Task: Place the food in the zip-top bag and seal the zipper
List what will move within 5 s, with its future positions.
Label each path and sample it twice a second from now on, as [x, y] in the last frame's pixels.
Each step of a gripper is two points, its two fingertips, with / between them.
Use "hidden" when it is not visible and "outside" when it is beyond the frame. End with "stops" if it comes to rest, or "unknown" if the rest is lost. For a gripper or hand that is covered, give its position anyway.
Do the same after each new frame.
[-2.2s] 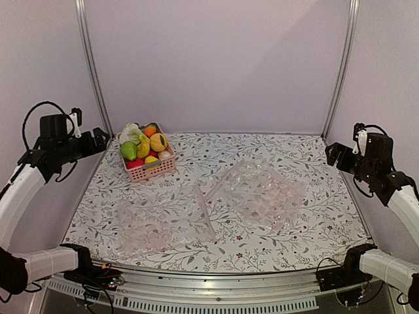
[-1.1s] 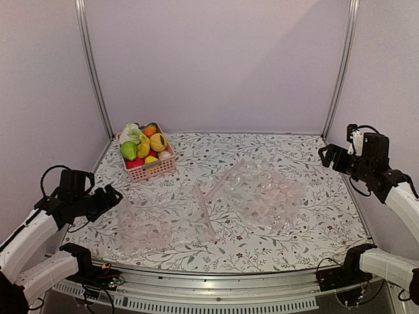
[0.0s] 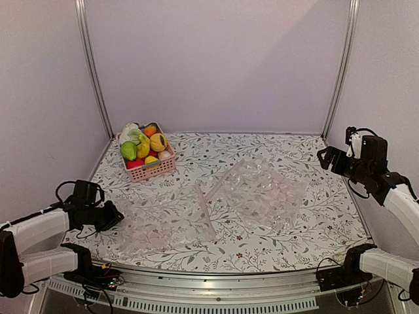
clear dotted zip-top bag: [164, 219] [166, 207] [154, 187] [141, 152] [141, 134] [145, 130] [151, 130] [168, 140] [189, 154] [202, 174] [201, 190]
robot's left gripper: [121, 219]/[123, 217] [125, 193]/[125, 193] [126, 161]/[126, 161] [124, 123]/[124, 123] [119, 97]/[119, 97] [125, 90]/[125, 90] [125, 89]/[125, 89] [131, 106]/[132, 106] [115, 133]/[133, 132] [172, 125]/[187, 131] [204, 133]/[211, 136]
robot's right gripper: [319, 153]/[338, 160] [315, 156]/[334, 163] [296, 155]/[312, 162] [266, 155]/[279, 161] [224, 149]/[235, 152] [190, 162]/[197, 165] [183, 158]/[186, 161] [202, 157]/[203, 157] [229, 160]/[229, 160] [233, 180]/[233, 180] [233, 186]/[233, 186]

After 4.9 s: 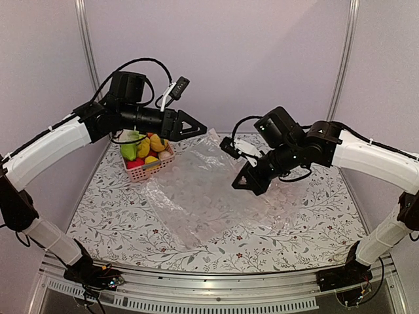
clear dotted zip-top bag: [202, 190] [200, 190] [194, 183] [185, 173] [172, 165] [172, 162] [171, 160] [169, 161] [176, 168] [205, 169] [212, 180]
robot's left gripper: [198, 128]/[206, 131] [211, 137]/[213, 138] [208, 134]/[208, 134] [182, 122]/[182, 122] [157, 115]/[157, 115] [155, 109]/[155, 109] [155, 107]/[155, 107] [156, 110]/[156, 110] [153, 118]/[154, 116] [121, 105]/[139, 104] [193, 128]/[200, 135]
robot's right gripper: [234, 186]/[234, 186] [231, 188]/[231, 188] [228, 190]/[242, 174] [251, 158]/[269, 153] [263, 145]/[272, 149] [244, 158]/[250, 159] [236, 154]/[239, 155] [232, 154]/[234, 154] [232, 152]/[232, 152] [241, 135]/[241, 135] [228, 161]/[228, 161]

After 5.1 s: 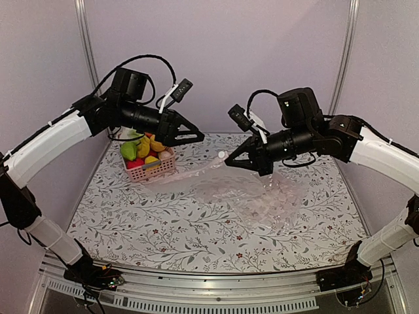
clear dotted zip-top bag: [211, 182] [210, 181] [208, 180] [204, 180] [200, 181] [200, 181] [200, 180] [199, 180] [198, 179] [195, 180] [194, 181]
robot's left gripper: [197, 131]/[203, 138] [211, 142]/[210, 147] [217, 148]/[217, 151] [218, 151]/[217, 154] [217, 153]/[217, 155] [217, 153]/[217, 154] [217, 152]/[217, 153] [215, 151]/[216, 152] [214, 151]/[214, 152] [209, 155]/[209, 156] [209, 156]/[209, 157]
robot's right gripper: [227, 162]/[227, 162] [223, 160]/[223, 160] [220, 157]/[220, 157] [219, 158]/[219, 158] [219, 158]/[219, 158] [219, 157]/[219, 157] [220, 155]/[220, 155] [220, 154]/[220, 154] [220, 154]/[220, 154] [231, 145]/[231, 145] [220, 157]/[225, 152]

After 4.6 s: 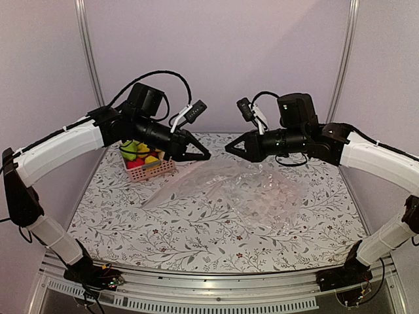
clear dotted zip-top bag: [194, 181] [194, 182] [193, 183] [192, 183] [194, 181] [196, 178] [197, 177] [199, 176] [200, 175] [203, 173] [207, 171]
robot's right gripper: [226, 149]/[229, 148] [220, 160]/[224, 155] [213, 165]/[215, 160] [211, 164]/[211, 164] [213, 157]/[213, 157] [217, 151]/[217, 151] [221, 148]/[221, 148] [225, 145]/[225, 145] [228, 143]/[228, 143] [234, 139]/[234, 139] [239, 136]/[239, 136]

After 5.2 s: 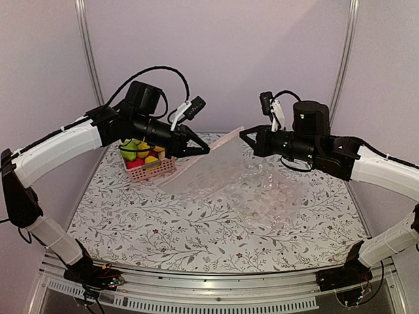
clear dotted zip-top bag: [209, 170] [213, 168] [220, 165] [227, 162] [233, 161] [239, 159] [243, 158] [247, 157] [245, 154] [234, 163] [232, 164]
robot's left gripper: [207, 150]/[208, 150] [207, 150]/[208, 150] [207, 150]/[208, 150] [207, 150]/[207, 151] [206, 151]/[207, 152] [206, 151]/[207, 152] [206, 151]/[206, 152] [206, 152]/[206, 152] [206, 150]/[209, 160] [205, 136]/[210, 143] [204, 138]/[211, 144]
robot's right gripper: [243, 133]/[243, 133] [251, 130]/[251, 130] [259, 126]/[259, 126] [266, 122]/[266, 122] [272, 120]/[272, 120] [277, 118]/[277, 118] [281, 117]/[281, 117] [283, 116]/[283, 116] [267, 115]/[267, 115] [255, 125]/[255, 125] [254, 129]/[254, 129]

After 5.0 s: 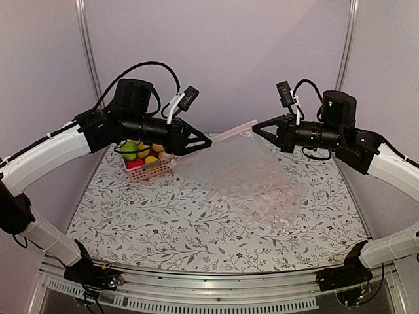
clear dotted zip-top bag: [232, 164] [233, 164] [232, 164] [232, 165] [232, 165] [232, 165] [231, 166] [214, 149] [196, 147] [198, 153] [200, 158]
robot's left gripper: [204, 138]/[211, 144] [207, 140]/[213, 144] [206, 137]/[211, 140] [206, 135]/[210, 137] [208, 140]/[212, 142] [212, 146]/[214, 148] [214, 149]/[214, 149] [194, 124]/[194, 124] [193, 129]/[193, 129] [198, 144]/[198, 144] [200, 148]/[200, 148]
robot's right gripper: [254, 129]/[254, 129] [253, 130]/[253, 130] [253, 130]/[253, 130] [252, 131]/[252, 131] [251, 131]/[251, 131] [251, 131]/[251, 131] [251, 131]/[253, 128] [256, 118]/[274, 115] [231, 121]/[248, 126] [211, 135]/[225, 143] [205, 147]/[216, 153]

